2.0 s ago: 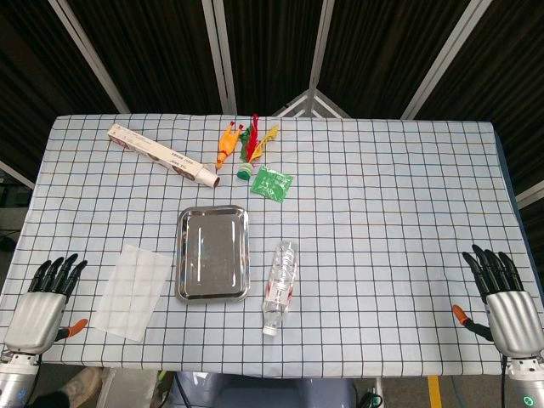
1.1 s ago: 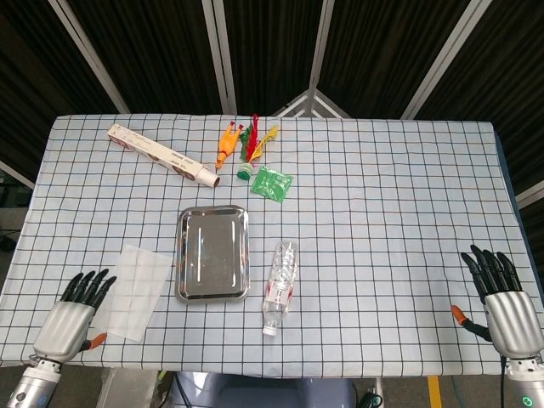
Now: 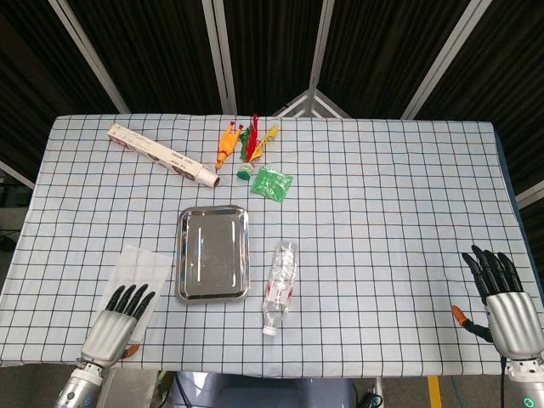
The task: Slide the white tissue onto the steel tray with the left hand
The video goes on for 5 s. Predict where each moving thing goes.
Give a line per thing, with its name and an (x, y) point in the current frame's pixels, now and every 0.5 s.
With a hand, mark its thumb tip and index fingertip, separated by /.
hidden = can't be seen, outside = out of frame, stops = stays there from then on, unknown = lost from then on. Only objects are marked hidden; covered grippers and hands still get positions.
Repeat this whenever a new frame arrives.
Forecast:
white tissue: (133, 292) (130, 290) (131, 283) (131, 283) (130, 284) (130, 284) (129, 284) (128, 283) (126, 280) (124, 277) (122, 275)
left robot hand: (139, 344)/(155, 292) (140, 339)/(156, 287) (136, 326)/(150, 285) (136, 328)/(147, 282) (142, 327)/(154, 281) (148, 326)/(159, 281) (154, 328)/(166, 282) (151, 324)/(158, 278) (142, 320)/(150, 273) (141, 315)/(150, 270) (139, 308)/(147, 270)

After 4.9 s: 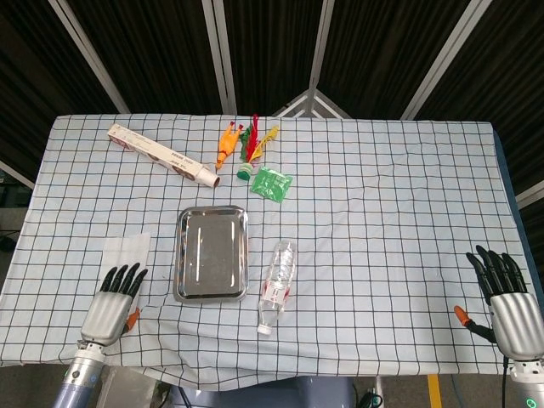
white tissue: (122, 275) (122, 275) (120, 267) (131, 261) (148, 241) (183, 233) (208, 239) (201, 243) (203, 243) (202, 251) (202, 251)
left robot hand: (139, 309)/(147, 269) (139, 307)/(148, 270) (127, 303)/(133, 279) (127, 295)/(130, 286) (127, 254)/(128, 251) (156, 238)/(159, 234) (184, 261)/(186, 258) (174, 265)/(175, 262) (180, 275)/(183, 268) (181, 297)/(191, 253) (175, 290)/(196, 261)

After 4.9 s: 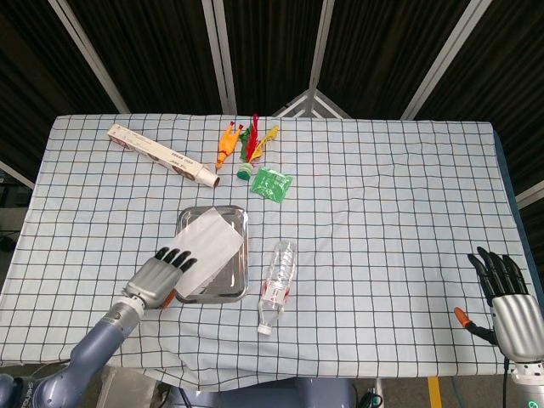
left robot hand: (176, 290)/(196, 260) (173, 289)/(196, 263) (182, 294)/(201, 265) (190, 294)/(205, 265) (198, 293)/(208, 263) (202, 289)/(209, 259) (208, 287)/(213, 257) (214, 285)/(218, 255) (211, 293)/(222, 262) (206, 300)/(222, 270) (207, 300)/(221, 269)

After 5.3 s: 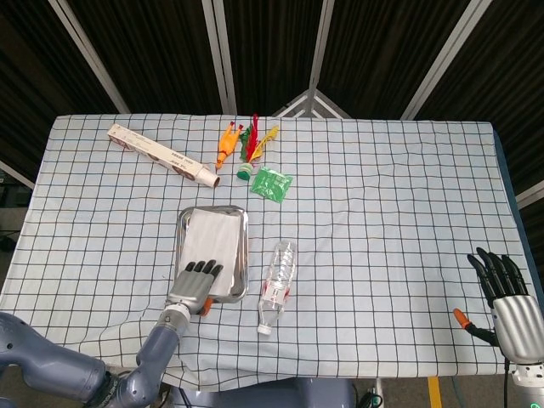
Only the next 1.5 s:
left robot hand: (211, 298)/(222, 266) (216, 297)/(224, 263) (220, 298)/(227, 265) (226, 301)/(234, 257)

